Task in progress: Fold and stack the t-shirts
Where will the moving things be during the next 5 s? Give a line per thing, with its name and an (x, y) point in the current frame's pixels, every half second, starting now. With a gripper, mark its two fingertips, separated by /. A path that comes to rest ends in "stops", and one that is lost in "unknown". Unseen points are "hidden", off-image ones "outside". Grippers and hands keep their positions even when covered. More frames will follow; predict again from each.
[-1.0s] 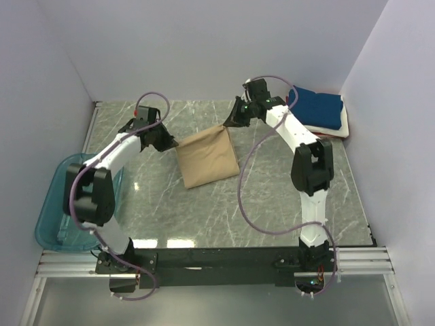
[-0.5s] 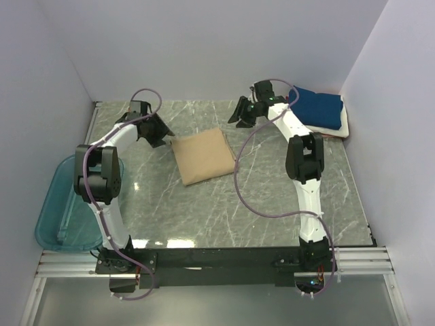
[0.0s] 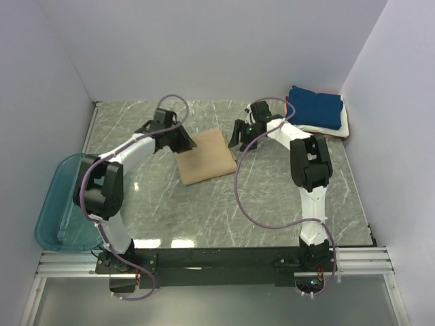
tan folded t-shirt: (205, 156) (207, 157) (207, 157) (207, 158) (207, 158) (216, 151) (242, 136) (270, 119) (283, 107) (294, 97) (299, 93)
robot's left gripper: (192, 148)/(195, 145) (214, 167)/(217, 165) (214, 168)/(217, 166) (214, 168)/(217, 166) (213, 168)/(216, 167) (192, 147)/(195, 145) (174, 169)/(177, 168) (163, 173)/(164, 172) (159, 177)/(165, 176) stops
robot's right gripper: (229, 146)/(240, 149) (228, 148)/(239, 151) (225, 150)/(236, 152) (222, 147)/(234, 148) (223, 153)/(224, 153) (232, 150)/(232, 150) (260, 130)/(260, 130) (284, 104)/(284, 104) (293, 88)/(293, 88) (300, 80)/(300, 80) (307, 71)/(307, 71)

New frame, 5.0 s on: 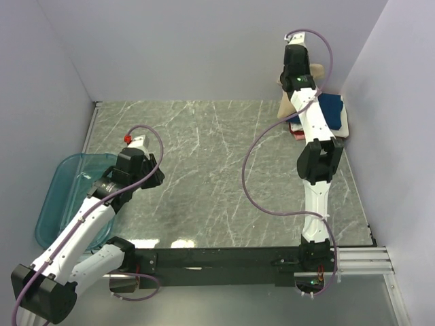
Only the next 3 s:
tan folded t-shirt: (300, 92) (305, 96) (311, 97) (312, 100) stops
robot's right gripper: (308, 70)/(308, 70) (317, 75)/(317, 75) (329, 84)/(329, 84) (330, 88)/(345, 88) (314, 87)/(333, 88) (258, 102)/(279, 103) (227, 158)/(246, 157)

